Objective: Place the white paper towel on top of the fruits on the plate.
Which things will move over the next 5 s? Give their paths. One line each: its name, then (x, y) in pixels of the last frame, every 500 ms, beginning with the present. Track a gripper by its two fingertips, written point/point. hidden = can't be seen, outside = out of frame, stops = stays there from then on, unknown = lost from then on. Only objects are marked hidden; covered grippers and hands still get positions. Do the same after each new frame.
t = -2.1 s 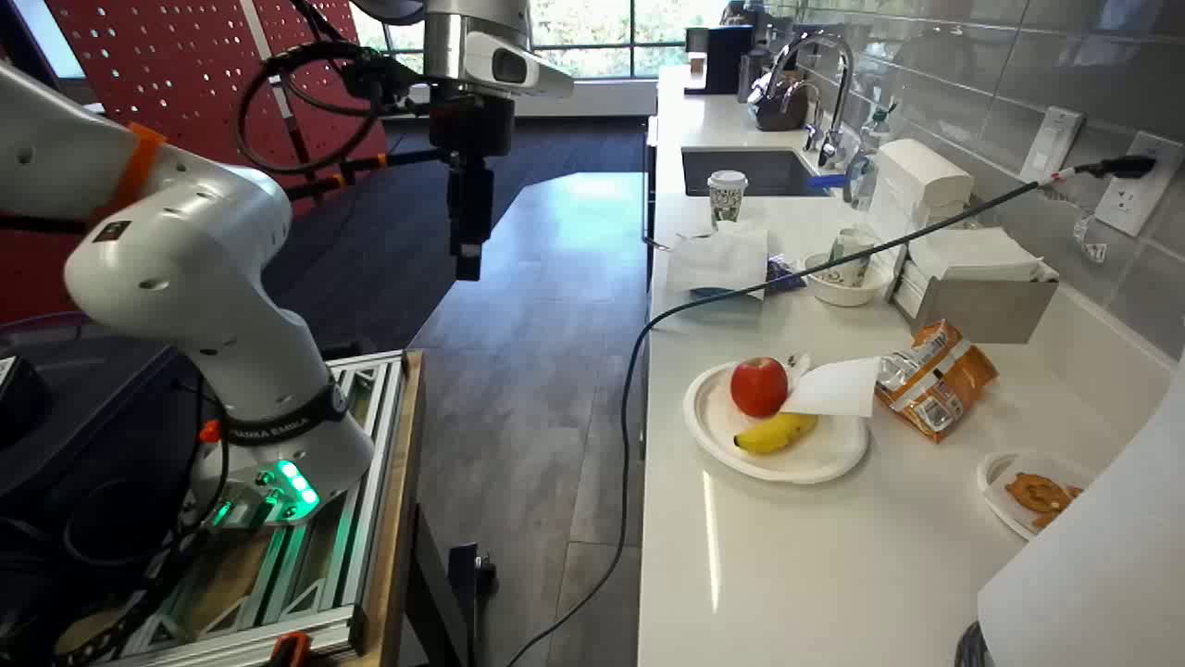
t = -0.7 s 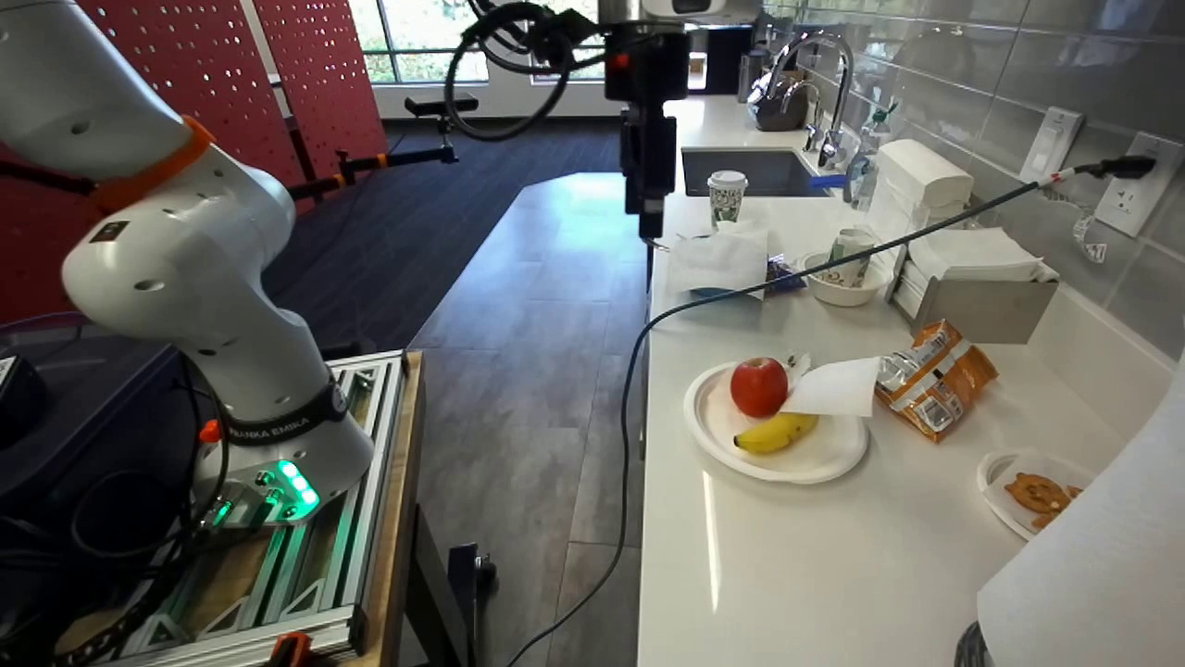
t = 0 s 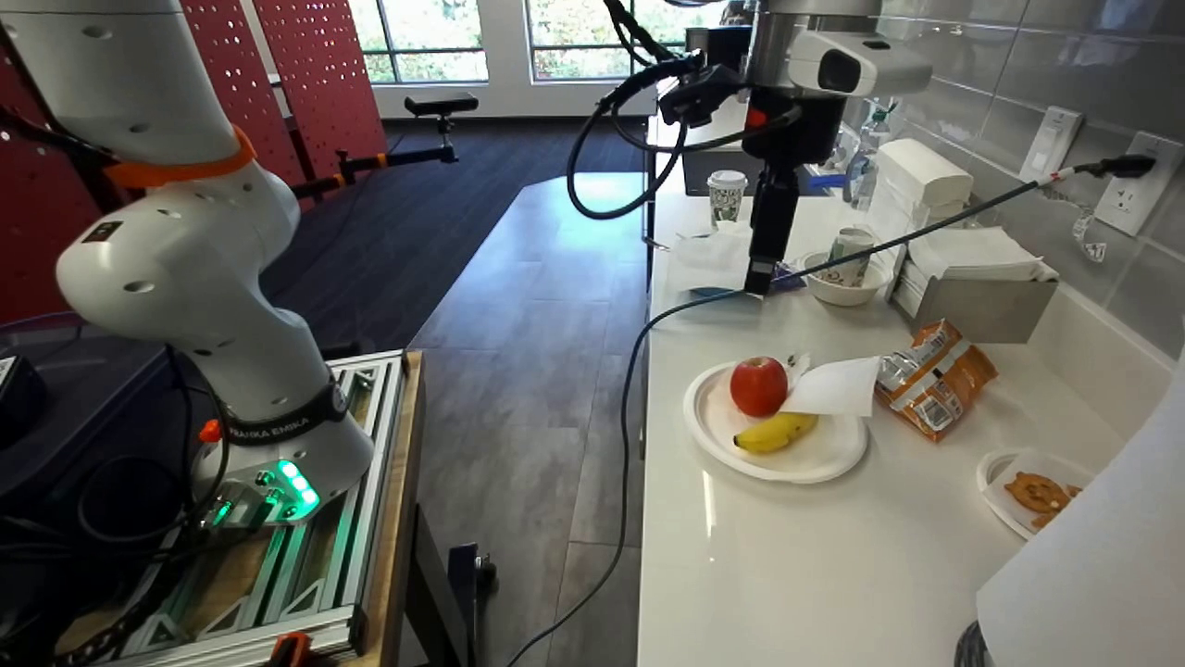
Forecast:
gripper: (756, 293)/(758, 257) (776, 294)/(776, 258) (824, 342)/(801, 300) (843, 390)/(813, 337) (880, 424)/(851, 366) (855, 407)/(843, 379) (854, 392)/(854, 391) (898, 390)/(869, 358) (912, 399)/(853, 348) (932, 411)/(855, 365) (891, 400)/(845, 381)

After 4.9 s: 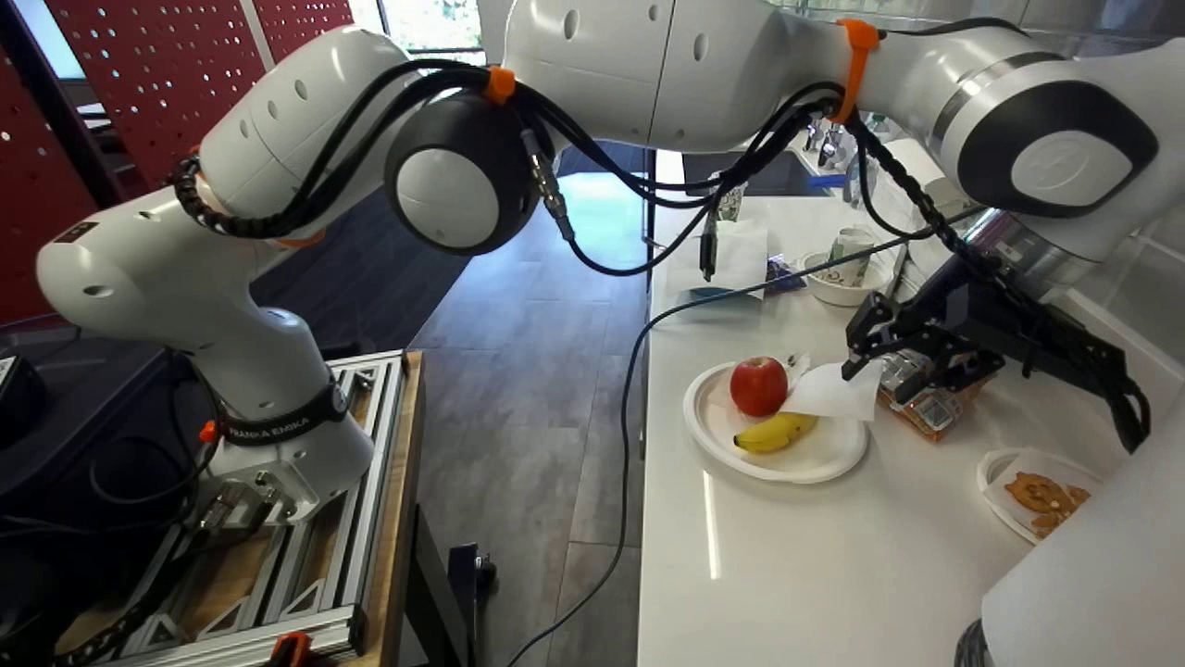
white paper towel: (828, 389) (802, 382) (776, 374) (771, 365) (767, 359) (772, 368) (772, 376) (780, 376) (789, 368) (833, 330) (865, 314)
gripper: (896, 401)/(845, 379) (838, 387)/(828, 382) (808, 346)/(808, 345) (769, 319)/(768, 318) (770, 321)/(769, 321) (783, 332)/(782, 331) (791, 343)/(790, 343) (800, 342)/(799, 341) (814, 331)/(814, 330) (853, 268)/(852, 268) (872, 259)/(871, 259)

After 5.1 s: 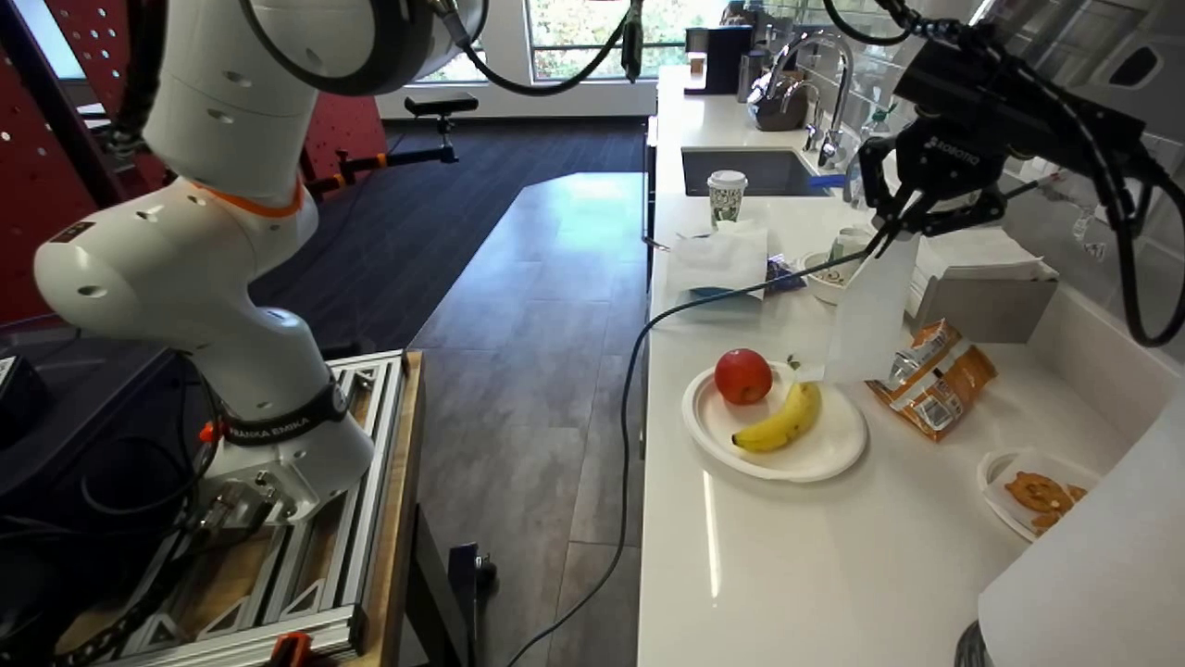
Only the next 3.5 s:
white paper towel: (872, 311) (915, 334) (912, 342) (855, 330) hidden hidden hidden (765, 371)
gripper: (874, 256)/(873, 256) (897, 266)/(897, 266) (918, 261)/(918, 260) (821, 228)/(820, 228) (755, 353)/(754, 353) (746, 415)/(733, 400) (784, 383)/(727, 347) (793, 285)/(716, 265)

